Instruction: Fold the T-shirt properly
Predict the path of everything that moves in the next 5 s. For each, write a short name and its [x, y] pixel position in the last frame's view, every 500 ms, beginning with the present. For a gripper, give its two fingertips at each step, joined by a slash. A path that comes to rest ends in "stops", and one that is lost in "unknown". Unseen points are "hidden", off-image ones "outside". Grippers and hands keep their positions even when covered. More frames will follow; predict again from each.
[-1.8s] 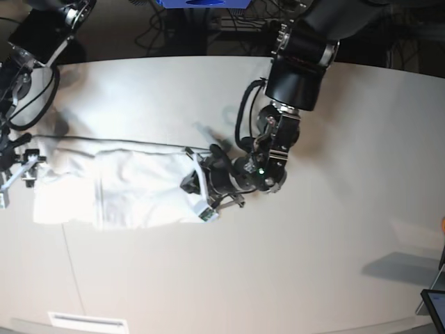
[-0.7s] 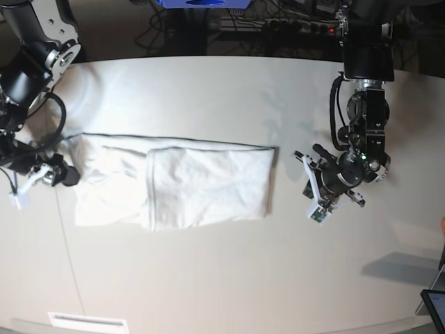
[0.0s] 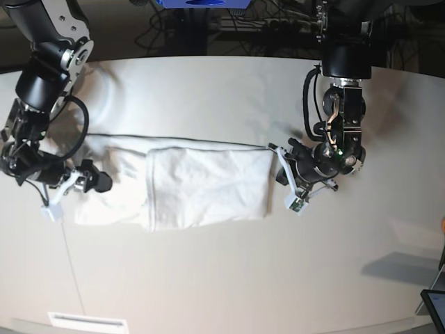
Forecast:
white T-shirt: [171, 182] [172, 182] [149, 186] [146, 190] [141, 192] [151, 189] [162, 188] [170, 187] [181, 185] [189, 183] [196, 181]
robot's left gripper: [277, 173]/[277, 173] [270, 173]/[270, 173] [254, 174]/[254, 174] [227, 187]/[227, 187] [204, 183]/[204, 183] [206, 185]/[206, 184] [229, 190]/[228, 190] [304, 195]/[304, 195] [351, 165]/[351, 164] [353, 159]/[353, 159] [352, 160]/[352, 160]
robot's right gripper: [113, 183]/[93, 181] [109, 174]/[107, 174] [82, 193]/[79, 192] [99, 207]/[97, 207] [103, 210]/[101, 210] [139, 201]/[136, 201] [159, 192]/[156, 192] [172, 186]/[168, 186] [191, 180]/[188, 179] [206, 179]/[201, 179] [254, 196]/[228, 195]

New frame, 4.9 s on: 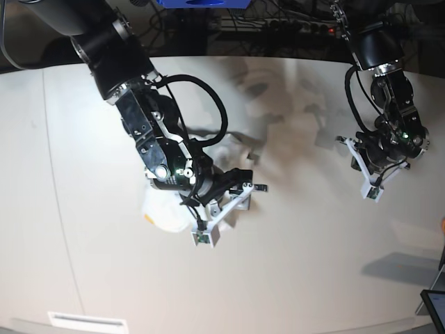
robot's left gripper: [352, 160]/[352, 160] [352, 158]/[352, 158] [345, 145]/[344, 145] [332, 135]/[332, 134] [319, 144]/[319, 144] [289, 159]/[289, 159] stops
robot's right gripper: [252, 195]/[227, 194] [203, 217]/[177, 213] [170, 215]/[169, 215] [119, 196]/[118, 196] [132, 184]/[132, 184] [164, 175]/[164, 175] [164, 166]/[163, 166] [173, 202]/[172, 202] [172, 198]/[172, 198] [173, 200]/[173, 200] [174, 162]/[174, 162]

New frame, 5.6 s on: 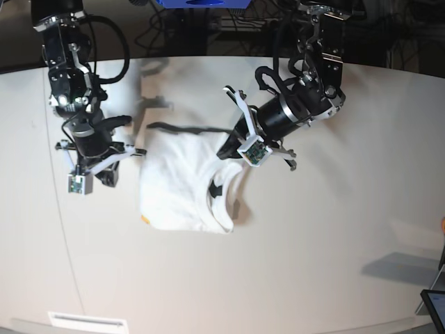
white T-shirt: [191, 179] [191, 179] [193, 184] [169, 189] [159, 189] stops
robot's left gripper: [221, 149]/[221, 149] [227, 159]/[226, 158] [242, 180]/[242, 179] [192, 209]/[192, 208] [173, 234]/[173, 234] [223, 217]/[222, 217] [244, 186]/[244, 186] [205, 209]/[205, 209] [176, 213]/[175, 213] [183, 252]/[183, 252] [258, 193]/[258, 193]
robot's right gripper: [119, 182]/[118, 182] [97, 172]/[97, 172] [100, 160]/[99, 159] [113, 141]/[113, 141] [112, 140]/[112, 140] [95, 180]/[95, 180] [88, 203]/[88, 203] [106, 179]/[106, 178] [113, 157]/[113, 157] [111, 147]/[110, 147] [88, 179]/[88, 179]

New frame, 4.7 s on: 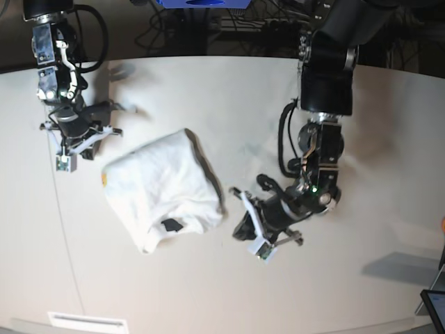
robot's left gripper: [233, 231]/[233, 230] [249, 203]/[249, 202] [205, 214]/[205, 214] [178, 215]/[177, 215] [186, 240]/[185, 240] [269, 255]/[269, 255] [319, 202]/[319, 202] [375, 178]/[375, 178] [384, 95]/[384, 95] [332, 17]/[332, 17] [274, 4]/[274, 4]
robot's right gripper: [98, 156]/[98, 156] [89, 190]/[89, 190] [113, 193]/[113, 193] [115, 171]/[115, 171] [105, 171]/[105, 171] [87, 199]/[87, 199] [92, 161]/[92, 161] [39, 132]/[39, 132] [17, 75]/[17, 75] [56, 16]/[56, 16] [122, 19]/[121, 19]

